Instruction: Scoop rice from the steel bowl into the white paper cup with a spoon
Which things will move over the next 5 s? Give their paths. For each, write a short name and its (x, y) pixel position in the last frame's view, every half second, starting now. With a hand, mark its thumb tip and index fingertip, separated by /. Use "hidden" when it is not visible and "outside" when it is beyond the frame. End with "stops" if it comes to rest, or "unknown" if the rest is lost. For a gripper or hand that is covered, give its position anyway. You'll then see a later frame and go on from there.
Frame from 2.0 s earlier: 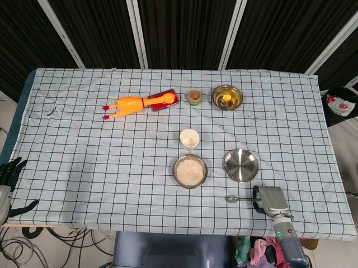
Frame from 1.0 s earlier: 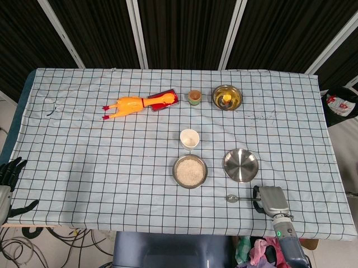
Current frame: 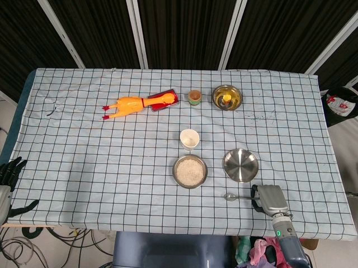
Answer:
metal spoon: (248, 198) (243, 185) (229, 166) (209, 162) (208, 164) (206, 166) (206, 165) (206, 167) (207, 172) stops
right robot hand: (254, 194)/(259, 197) (250, 181)/(255, 183) (238, 161)/(242, 164) (219, 157)/(223, 159) (211, 158)/(217, 160) (206, 160)/(211, 162) (205, 159)/(212, 161) (206, 162)/(212, 164) (208, 167)/(213, 169) stops

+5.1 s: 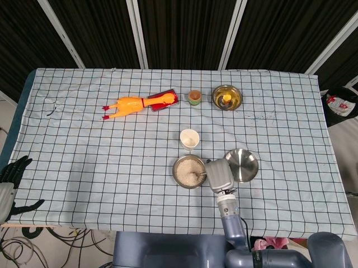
metal spoon: (207, 173) (207, 172) (207, 171) (208, 171) (210, 172) (211, 171) (211, 165) (211, 155) (212, 143) (215, 137) (211, 137)
right robot hand: (210, 167)/(215, 170) (209, 167)/(215, 170) (209, 166)/(214, 169) (211, 167)/(216, 170) (213, 167)/(218, 170) (214, 166)/(219, 169) (215, 161)/(220, 164) (216, 150)/(220, 154) (217, 138)/(222, 142) (219, 133)/(223, 137) (214, 132)/(219, 136)

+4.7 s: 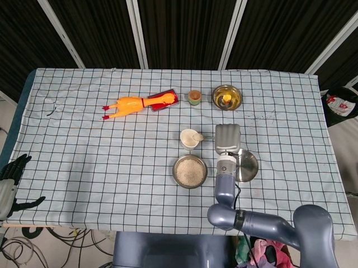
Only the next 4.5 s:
metal spoon: (215, 138) (208, 137) (204, 135) (201, 136) (201, 136) (205, 136) (227, 141) (256, 158) (259, 167) (258, 169)
right robot hand: (219, 134)/(223, 137) (211, 131)/(216, 135) (206, 129)/(211, 132) (201, 129)/(207, 132) (199, 129)/(205, 131) (204, 129)/(210, 131) (227, 135)/(232, 138) (258, 153)/(263, 156) (263, 162)/(268, 165) (262, 164)/(267, 167)

